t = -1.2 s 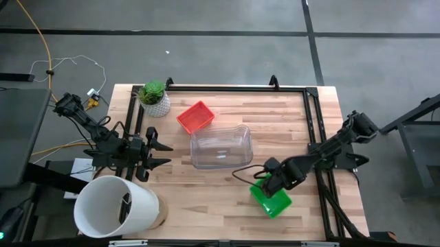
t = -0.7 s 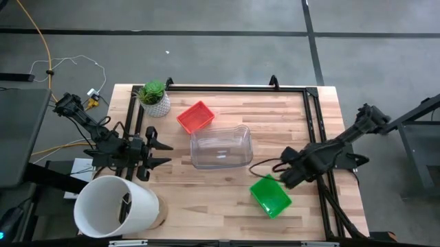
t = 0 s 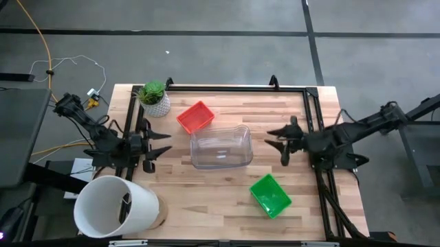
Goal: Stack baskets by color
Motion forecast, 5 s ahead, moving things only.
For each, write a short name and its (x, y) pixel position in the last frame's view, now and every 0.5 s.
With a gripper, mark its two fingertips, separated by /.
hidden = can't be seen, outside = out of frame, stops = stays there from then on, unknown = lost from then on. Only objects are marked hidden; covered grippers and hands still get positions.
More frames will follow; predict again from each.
robot's left gripper: (172, 138)/(173, 147) (170, 134)/(171, 135) (167, 132)/(167, 132) (173, 142)/(173, 142) (173, 147)/(173, 147) stops
robot's right gripper: (265, 141)/(267, 134) (261, 127)/(261, 126) (260, 122)/(260, 122) (260, 122)/(260, 122) (261, 125)/(261, 125) (271, 128)/(271, 128) (273, 135)/(273, 135) (272, 140)/(272, 140) stops

